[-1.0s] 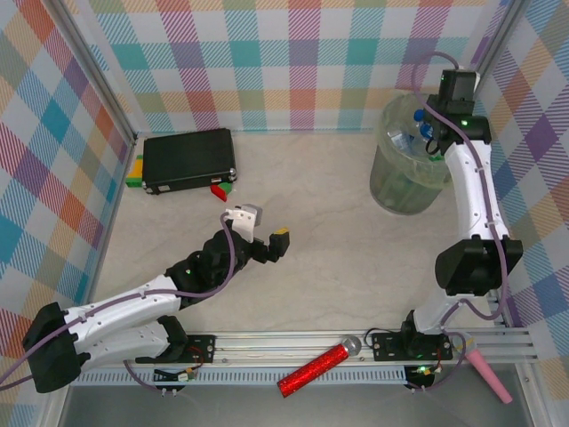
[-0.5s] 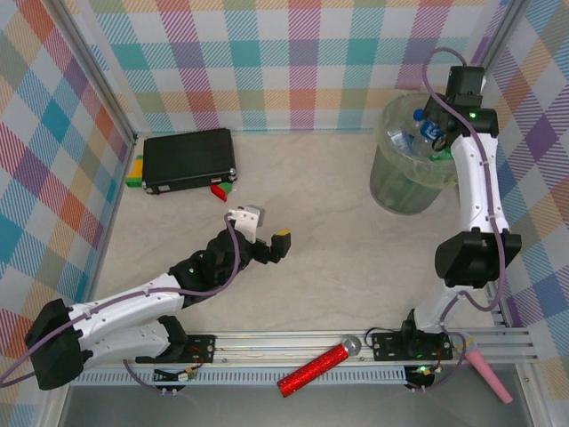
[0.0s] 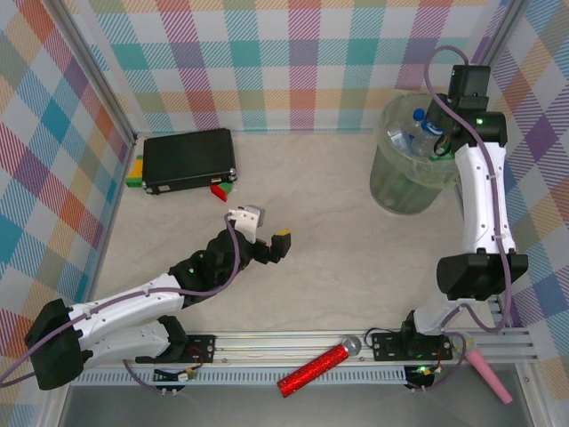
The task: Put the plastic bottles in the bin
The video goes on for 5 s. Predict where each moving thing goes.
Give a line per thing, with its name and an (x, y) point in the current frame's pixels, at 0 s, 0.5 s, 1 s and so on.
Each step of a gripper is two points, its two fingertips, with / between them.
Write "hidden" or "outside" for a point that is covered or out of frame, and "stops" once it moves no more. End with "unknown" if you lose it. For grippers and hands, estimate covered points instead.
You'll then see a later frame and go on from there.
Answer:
clear bottle with white cap and blue label: (427, 138) (429, 133) (424, 129) (423, 128) (425, 125) stops
robot's left gripper: (255, 220)/(286, 231) (255, 220)/(286, 231) (255, 220)/(286, 231) (255, 220)/(286, 231) (255, 221)/(286, 232) (239, 215)/(273, 221) (202, 218)/(237, 212) (171, 219)/(205, 208) (161, 219)/(193, 212) (179, 211)/(209, 208) (180, 213)/(210, 211)
robot's right gripper: (439, 108)/(458, 114) (423, 108)/(439, 113) (406, 102)/(420, 105) (408, 108)/(424, 112) (405, 102)/(427, 109) (371, 158)/(406, 161) (364, 220)/(397, 218) (372, 218)/(404, 217) (376, 209)/(407, 207) stops

